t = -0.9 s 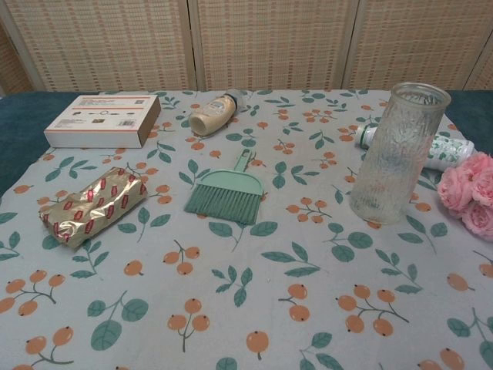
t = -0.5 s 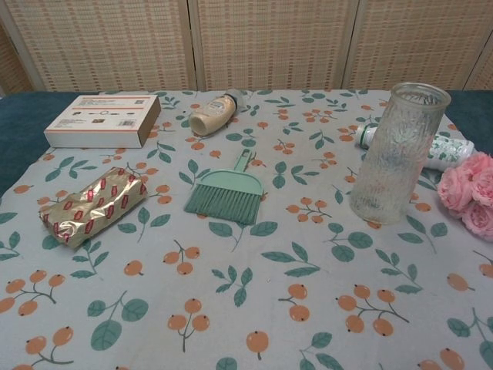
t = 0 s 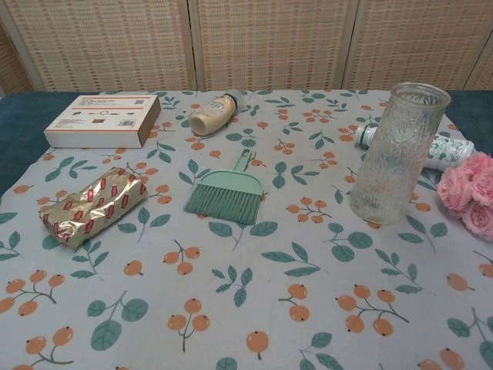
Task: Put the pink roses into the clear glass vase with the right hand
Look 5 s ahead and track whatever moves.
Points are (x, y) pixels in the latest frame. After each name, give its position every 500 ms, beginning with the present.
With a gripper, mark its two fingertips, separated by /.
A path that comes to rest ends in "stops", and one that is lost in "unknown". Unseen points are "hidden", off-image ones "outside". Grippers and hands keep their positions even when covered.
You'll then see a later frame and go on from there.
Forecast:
pink rose bouquet: (471, 194) (470, 194) (471, 196) (475, 203) hidden hidden (484, 61) (471, 37) (465, 39) (458, 51) (440, 48)
black robot gripper: outside outside outside outside outside outside outside outside (452, 25)/(462, 20) (456, 48)/(464, 41) outside

